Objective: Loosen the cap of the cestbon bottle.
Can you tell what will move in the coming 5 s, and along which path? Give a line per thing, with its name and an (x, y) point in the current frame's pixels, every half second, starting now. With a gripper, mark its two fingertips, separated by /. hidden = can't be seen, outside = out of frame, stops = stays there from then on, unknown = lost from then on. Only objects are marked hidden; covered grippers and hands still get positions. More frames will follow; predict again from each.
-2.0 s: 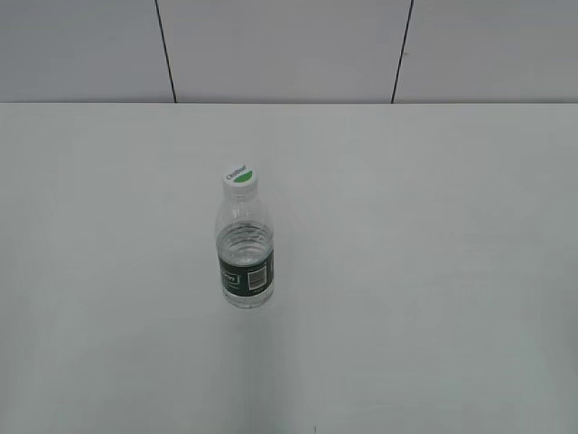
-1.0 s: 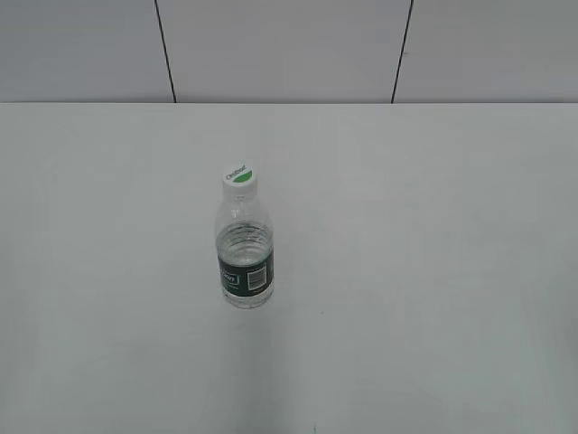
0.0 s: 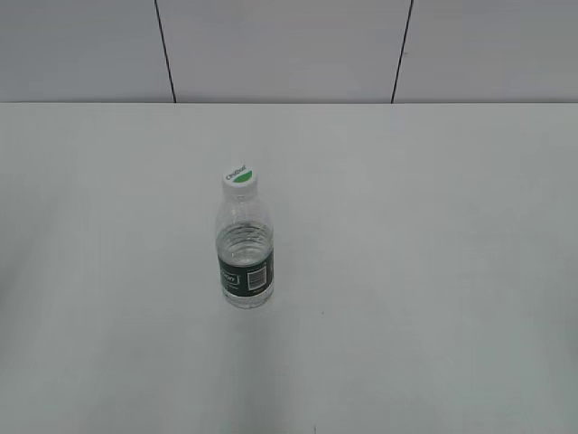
robot's left gripper: outside outside/(18, 117) (92, 157)/(104, 171) (168, 218)/(174, 253) (214, 244)/(219, 282) (248, 242)/(254, 281) (252, 247)/(256, 273) stops
robot's right gripper: outside outside outside outside outside outside outside outside outside (507, 123)/(551, 121) (340, 124)/(378, 115)

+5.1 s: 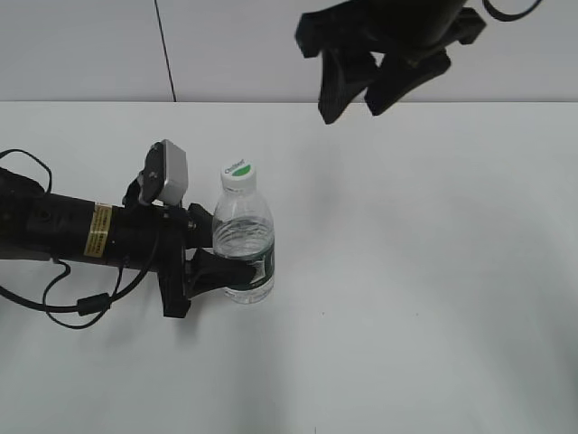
white and green bottle cap: (238, 174) (238, 174) (238, 174) (239, 174) (239, 173) (239, 158) (241, 134) (245, 113) (320, 157) (395, 201) (470, 245)
robot's right gripper: (321, 118)/(360, 110) (230, 143)/(270, 130) (220, 166)/(260, 154) (215, 188)/(254, 175) (228, 185)/(253, 173) (250, 185)/(238, 161) (240, 142)/(230, 115) (227, 119)/(259, 113) (401, 100)/(430, 97) (503, 196)/(532, 195) (454, 249)/(479, 249)

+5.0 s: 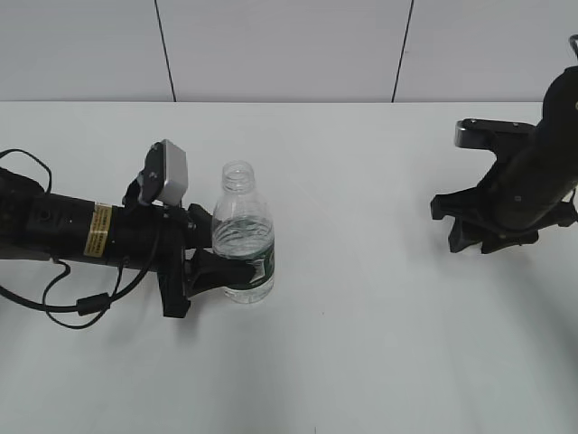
white and green bottle cap: (470, 245) (458, 254) (454, 252) stops
robot's left gripper: (252, 249)/(256, 271) (252, 249)/(256, 271) (243, 240)/(249, 278) (173, 221)/(177, 255) (15, 107)/(49, 131) outside outside outside outside stops
robot's right gripper: (454, 249)/(479, 249) (438, 255)/(481, 252) (436, 255)/(482, 253) (448, 209)/(497, 204) (466, 138)/(517, 127) (488, 92)/(542, 79) outside outside outside outside outside

